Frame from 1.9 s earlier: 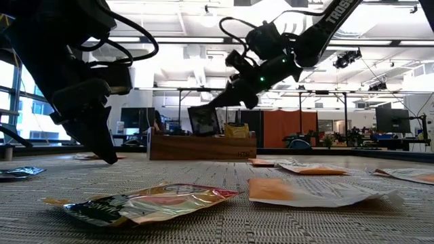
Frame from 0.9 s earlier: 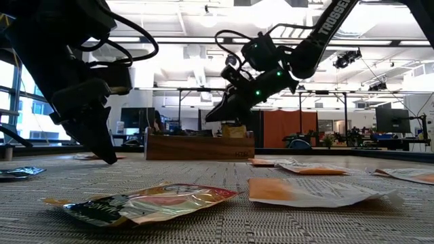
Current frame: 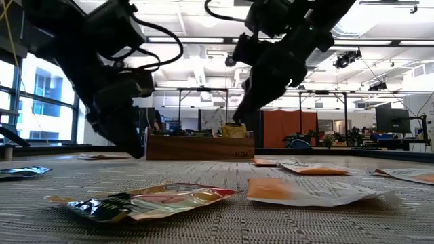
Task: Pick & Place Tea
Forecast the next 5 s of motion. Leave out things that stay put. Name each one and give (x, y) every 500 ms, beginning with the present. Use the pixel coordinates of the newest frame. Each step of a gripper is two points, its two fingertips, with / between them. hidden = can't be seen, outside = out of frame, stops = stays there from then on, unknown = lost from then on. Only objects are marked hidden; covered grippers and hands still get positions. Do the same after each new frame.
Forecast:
dark green tea packet: (22, 172) (22, 172) (22, 172) (22, 172) (22, 172) (22, 172) (22, 173) (21, 174) (22, 174) (33, 170) (92, 150)
robot's left gripper: (140, 157)/(142, 156) (81, 137)/(77, 132) (54, 146)/(45, 142) (59, 150)/(47, 146) (58, 164)/(43, 161) (66, 161)/(31, 153) (58, 176)/(24, 173) (51, 146)/(12, 138) (45, 182)/(2, 186) (22, 191)/(20, 191) (105, 137)/(105, 137)
robot's right gripper: (235, 118)/(233, 119) (201, 81)/(199, 82) (202, 84)/(200, 85) (204, 86)/(202, 87) (204, 86)/(201, 87) (203, 85)/(201, 86) (203, 85)/(201, 86) (204, 86)/(201, 87) (203, 85)/(201, 86) (204, 86)/(201, 87) (205, 90)/(203, 91)

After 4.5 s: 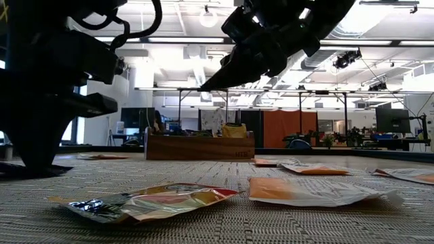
dark green tea packet: (33, 170) (92, 150) (177, 109) (198, 118) (199, 130) (199, 140) stops
robot's left gripper: (22, 191)/(20, 191) (105, 137)/(105, 137) (181, 92)/(181, 92) (196, 109)/(196, 109) (196, 119)/(197, 120) (195, 114)/(199, 119) (164, 80)/(166, 84) (102, 77)/(101, 80) (23, 69)/(22, 68) outside outside
robot's right gripper: (204, 86)/(201, 87) (205, 90)/(203, 91) (261, 94)/(259, 96) (274, 104)/(273, 105) (269, 98)/(268, 100) (268, 97)/(267, 99) (265, 94)/(264, 95) (260, 88)/(260, 90) (260, 88)/(259, 89) (257, 85)/(257, 86) (257, 84)/(257, 86)

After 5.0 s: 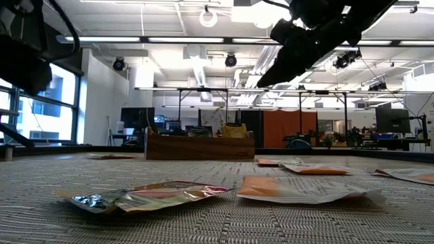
dark green tea packet: hidden hidden hidden hidden hidden (26, 155) (108, 144) (129, 140) (135, 138) (141, 136) (152, 130)
robot's left gripper: outside outside outside outside outside (28, 153)/(28, 153) (104, 135)/(104, 135) (122, 129)/(122, 129) (129, 125)/(129, 125) (134, 121)/(134, 121) (132, 118)/(136, 122)
robot's right gripper: (257, 84)/(257, 86) (256, 84)/(256, 85) (256, 83)/(256, 85) (256, 83)/(256, 85) (252, 75)/(252, 78) (207, 77)/(206, 83) (156, 120)/(159, 127) (146, 111)/(151, 118) (143, 111)/(148, 118) (145, 118)/(146, 119) (155, 125)/(156, 126)

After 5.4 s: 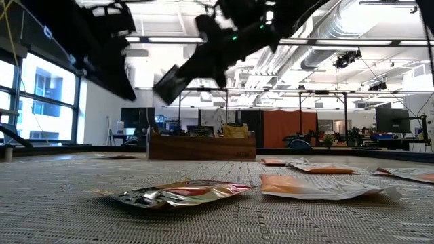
dark green tea packet: (172, 85) (210, 56) (203, 27) (203, 27) (203, 29) (192, 49) (187, 94) (197, 96) (196, 118) (201, 133) (201, 133)
robot's left gripper: (130, 99)/(136, 100) (140, 46)/(147, 41) (183, 44)/(188, 37) (193, 26)/(197, 19) (196, 32)/(196, 32) (188, 44)/(188, 44) (181, 91)/(181, 91) (190, 93)/(190, 93) (190, 113)/(190, 113) (191, 118)/(191, 118) (195, 112)/(197, 111)
robot's right gripper: (176, 76)/(176, 76) (218, 52)/(218, 52) (214, 24)/(213, 25) (214, 24)/(213, 25) (213, 25)/(213, 27) (211, 64)/(211, 69) (221, 108)/(220, 111) (230, 133)/(228, 133) (231, 135)/(230, 135) (231, 135)/(230, 135) (228, 132)/(227, 131)

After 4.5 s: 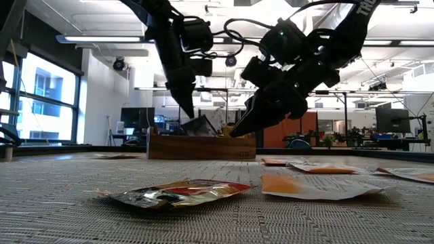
robot's left gripper: (191, 118)/(191, 118) (195, 112)/(197, 111) (173, 69)/(174, 68) (153, 78)/(154, 78) (149, 83)/(149, 83) stops
robot's right gripper: (231, 135)/(230, 135) (228, 132)/(227, 131) (216, 109)/(217, 109) (207, 113)/(207, 113) (207, 130)/(207, 130) (206, 133)/(206, 133) (223, 81)/(223, 81) (261, 112)/(262, 114) (298, 147)/(299, 149) (298, 164)/(299, 165) (298, 168)/(298, 168)

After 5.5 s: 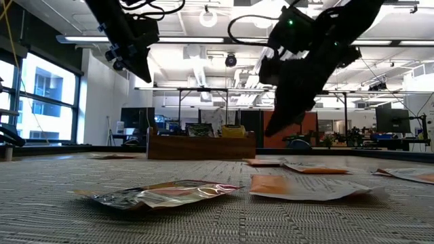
orange and white tea packet: (267, 162) (267, 162) (262, 162) (262, 160) (235, 147) (200, 130) (174, 121) (170, 127) (171, 133) (172, 136) (173, 138)
robot's left gripper: (150, 82)/(150, 82) (149, 82)/(149, 82) (149, 82)/(149, 82) (149, 82)/(150, 82) (150, 83)/(150, 83) (150, 84)/(150, 84) (134, 84)/(134, 84) (127, 81)/(128, 81) stops
robot's right gripper: (266, 138)/(266, 138) (274, 143)/(275, 145) (277, 166)/(278, 167) (276, 168)/(276, 168) (251, 146)/(251, 146) (196, 86)/(196, 86) (168, 108)/(168, 108) (164, 112)/(164, 112) (162, 114)/(160, 108) (177, 107)/(176, 99) (168, 121)/(168, 121)

